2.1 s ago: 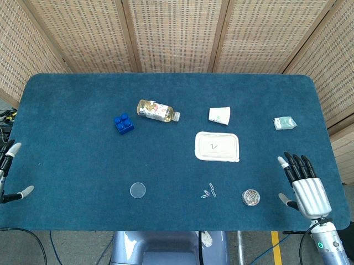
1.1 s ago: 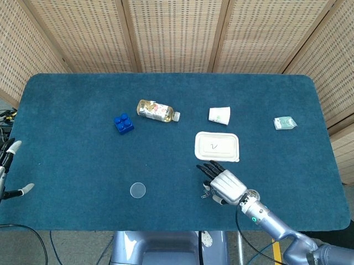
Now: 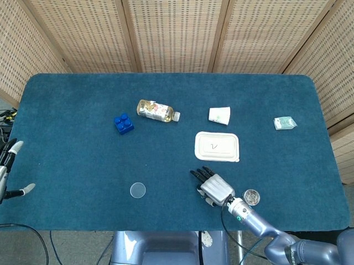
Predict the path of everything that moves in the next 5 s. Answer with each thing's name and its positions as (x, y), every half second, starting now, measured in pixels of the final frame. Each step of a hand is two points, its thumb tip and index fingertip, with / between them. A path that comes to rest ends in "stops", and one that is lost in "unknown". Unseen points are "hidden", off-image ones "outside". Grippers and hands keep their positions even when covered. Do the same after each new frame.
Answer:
silver paper clip: (205, 196) hidden hidden hidden hidden hidden (250, 198) (250, 198) hidden (250, 198) (250, 198)
right robot hand: (206, 199)/(203, 194) (204, 196)/(202, 194) (205, 194)/(203, 192) (221, 189)/(219, 188) (246, 195)/(244, 193) (252, 200)/(249, 196) (252, 202)/(246, 193) (244, 199)/(238, 189) (218, 194)/(212, 186) (208, 195)/(203, 188) (206, 196)/(201, 188)

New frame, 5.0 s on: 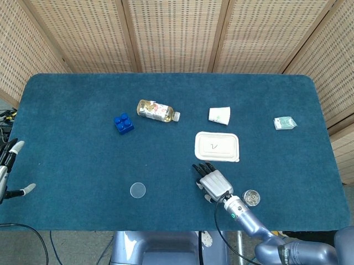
right robot hand: (206, 196)/(201, 188) (206, 194)/(203, 188) (207, 193)/(204, 187) (206, 193)/(204, 188) (206, 191)/(204, 189) (207, 191)/(205, 189) (208, 190)/(207, 187) (213, 189)/(211, 187) (226, 192)/(225, 190) (245, 196)/(243, 194) (250, 198)/(248, 195)

